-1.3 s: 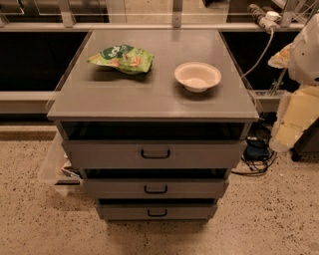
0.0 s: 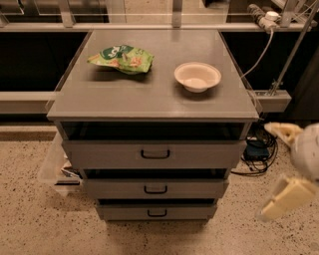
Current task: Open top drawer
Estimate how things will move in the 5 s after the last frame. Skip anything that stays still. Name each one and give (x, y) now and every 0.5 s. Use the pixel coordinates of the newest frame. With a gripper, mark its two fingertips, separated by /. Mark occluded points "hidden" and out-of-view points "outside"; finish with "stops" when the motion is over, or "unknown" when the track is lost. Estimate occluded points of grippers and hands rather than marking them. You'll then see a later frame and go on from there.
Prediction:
white gripper with yellow fingers: (266, 127)/(260, 217) (255, 148)/(242, 228) (252, 157)/(236, 231) (232, 145)/(220, 211) (218, 138)/(209, 198) (207, 132)/(200, 188) (201, 129)/(195, 183) (197, 128)/(191, 179) (196, 128)/(187, 178) (195, 129)/(185, 178) (195, 129)/(183, 179)

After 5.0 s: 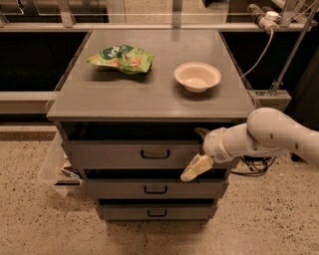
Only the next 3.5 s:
grey drawer with black handle: (155, 130) (155, 133) (156, 139) (156, 147) (156, 154) (156, 161) (156, 165) (156, 165)
white gripper with yellow fingers: (195, 129)/(183, 179) (197, 134)/(187, 184) (204, 143)/(194, 193) (211, 154)/(200, 205) (214, 162)/(202, 215) (216, 167)/(203, 221) (220, 169)/(205, 225) (228, 156)/(209, 216)

